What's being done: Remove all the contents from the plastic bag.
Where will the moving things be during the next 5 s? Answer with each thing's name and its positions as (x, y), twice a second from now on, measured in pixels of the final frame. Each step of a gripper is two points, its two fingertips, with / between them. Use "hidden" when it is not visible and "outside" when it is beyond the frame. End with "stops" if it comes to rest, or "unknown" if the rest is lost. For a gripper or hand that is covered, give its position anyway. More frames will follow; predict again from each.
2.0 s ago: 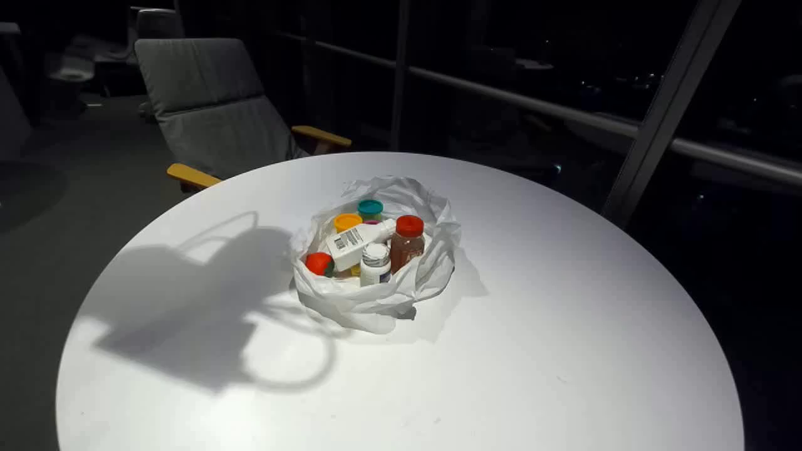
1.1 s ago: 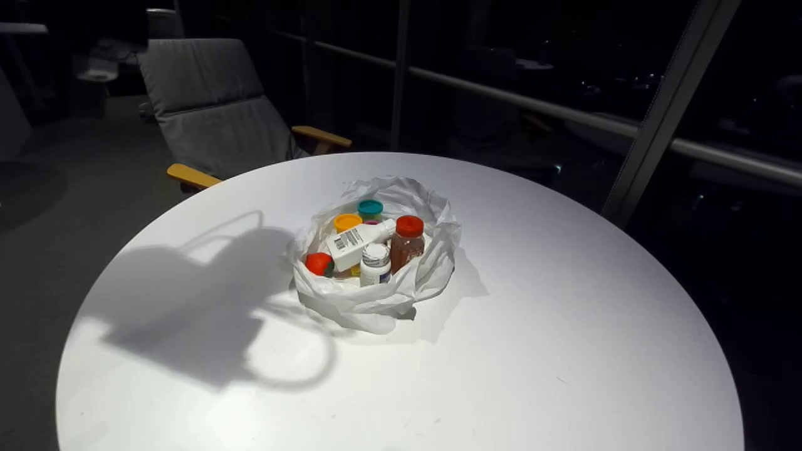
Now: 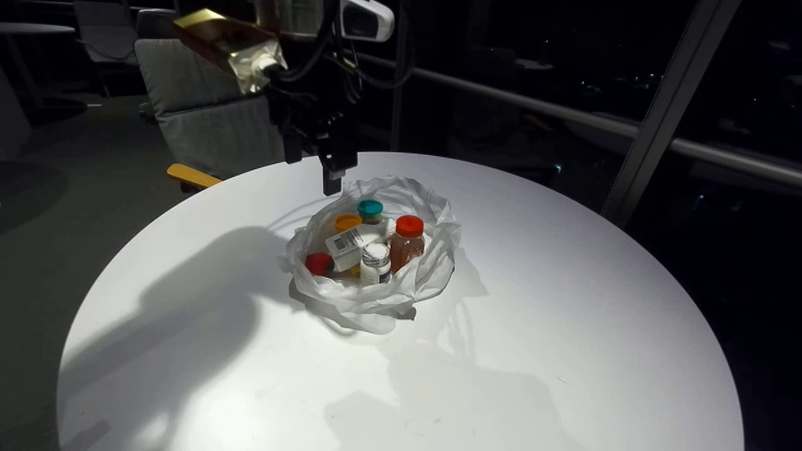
flat white bottle with barcode: (357, 242) (357, 242) (357, 241) (357, 241) (357, 237) (357, 216) (359, 245) (349, 326) (365, 374) (375, 392) (375, 392)
gripper: (332, 191)/(295, 162) (365, 216)/(333, 191) (382, 230)/(355, 204) (392, 243)/(371, 221) (390, 234)/(381, 223) (390, 199)/(380, 187) (408, 235)/(396, 217) (390, 323)/(380, 300) (428, 377)/(412, 344) (429, 280)/(383, 241) (344, 218)/(301, 184)

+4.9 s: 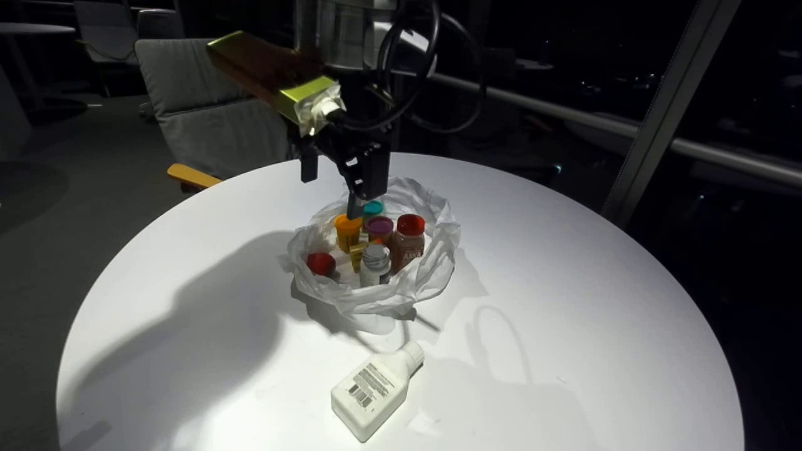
white pill bottle with blue label: (375, 268) (375, 268) (375, 268) (374, 268) (378, 267) (378, 250) (394, 285) (415, 328) (436, 369) (445, 385) (447, 383)
gripper: (356, 216)/(312, 183) (362, 248)/(317, 215) (389, 266)/(343, 236) (392, 271)/(350, 244) (392, 268)/(371, 254) (391, 250)/(369, 236) (394, 273)/(372, 249) (452, 368)/(427, 330) (447, 409)/(427, 371) (475, 397)/(442, 343) (484, 256)/(430, 209)

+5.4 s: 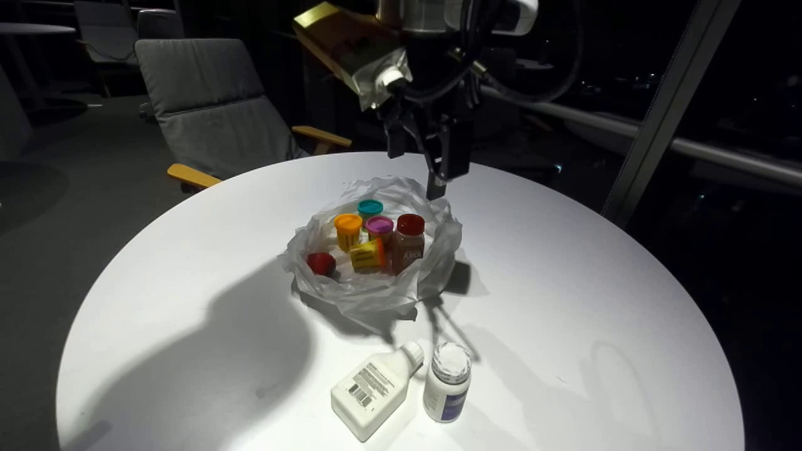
spice jar with red lid: (409, 244) (409, 244) (409, 244) (409, 243) (409, 241) (412, 224) (422, 205) (449, 277) (459, 303) stops
gripper: (436, 196)/(398, 159) (427, 227)/(397, 192) (423, 236)/(399, 203) (413, 241)/(396, 215) (410, 242)/(400, 225) (407, 212)/(396, 195) (425, 199)/(412, 179) (457, 282)/(443, 256) (460, 305)/(446, 279) (484, 292)/(455, 249) (431, 172)/(393, 145)

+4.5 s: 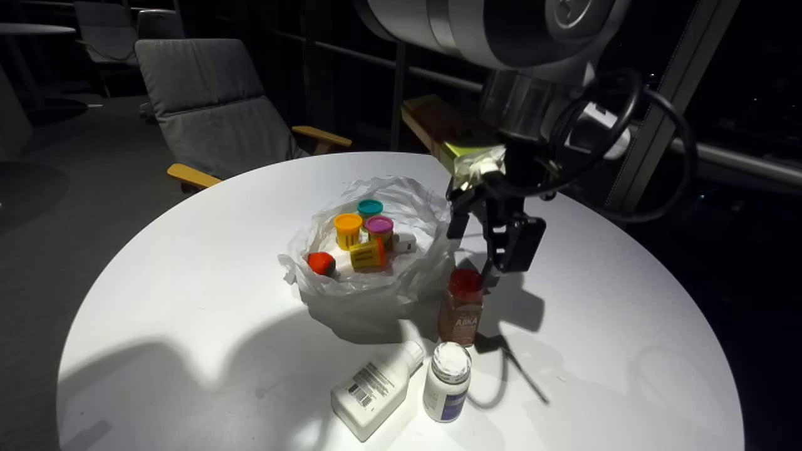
yellow tub with pink lid: (380, 233) (380, 233) (380, 233) (379, 233) (378, 233) (377, 233) (377, 233) (377, 233) (383, 232) (391, 231) (399, 229)
gripper: (487, 287)/(456, 243) (423, 170)/(386, 144) (384, 233)/(354, 205) (390, 247)/(365, 216) (387, 253)/(364, 223) (387, 232)/(363, 204) (392, 235)/(366, 209) (394, 237)/(368, 211) (386, 235)/(368, 220) (391, 224)/(387, 221) (407, 223)/(403, 220)

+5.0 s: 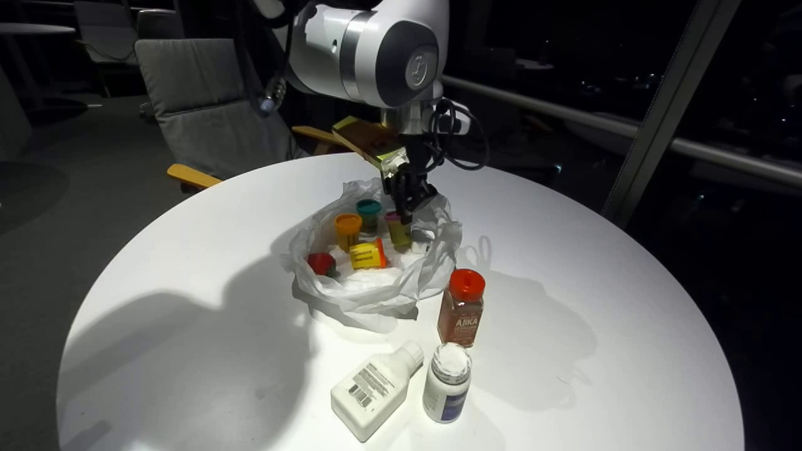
yellow tub with pink lid: (399, 229) (367, 194) (321, 179) (259, 268) (294, 317) (300, 327) (306, 337) stops
gripper: (407, 223)/(403, 220) (402, 181)/(399, 177) (330, 176)/(326, 171) (269, 264)/(264, 258) (305, 312)/(300, 306) (335, 316)/(312, 292) (361, 234)/(321, 199) (363, 258)/(336, 222) (372, 260)/(355, 224) (380, 270)/(368, 235) (379, 271)/(372, 247)

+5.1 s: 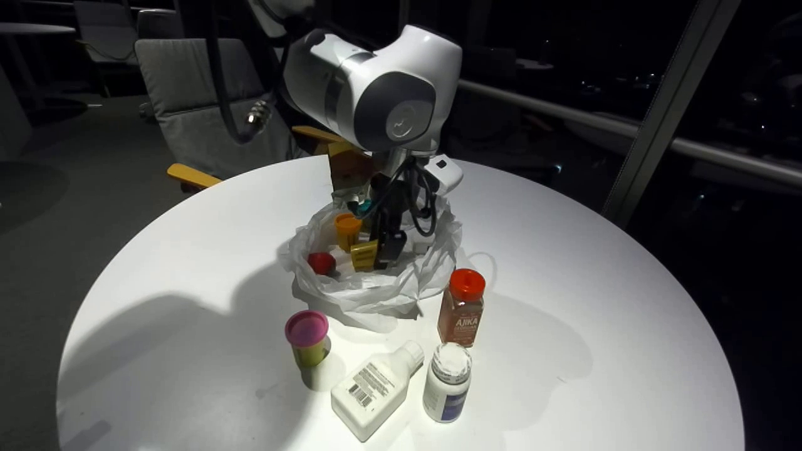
yellow tub with red-orange lid: (368, 256) (375, 241) (306, 214) (217, 238) (209, 289) (230, 305) stops
gripper: (380, 269)/(374, 248) (394, 255)/(389, 236) (355, 211)/(345, 191) (221, 246)/(209, 226) (230, 304)/(214, 286) (265, 287)/(237, 262) (298, 227)/(267, 203) (338, 216)/(307, 192) (361, 226)/(329, 206) (365, 221)/(334, 203) (370, 222)/(340, 204)

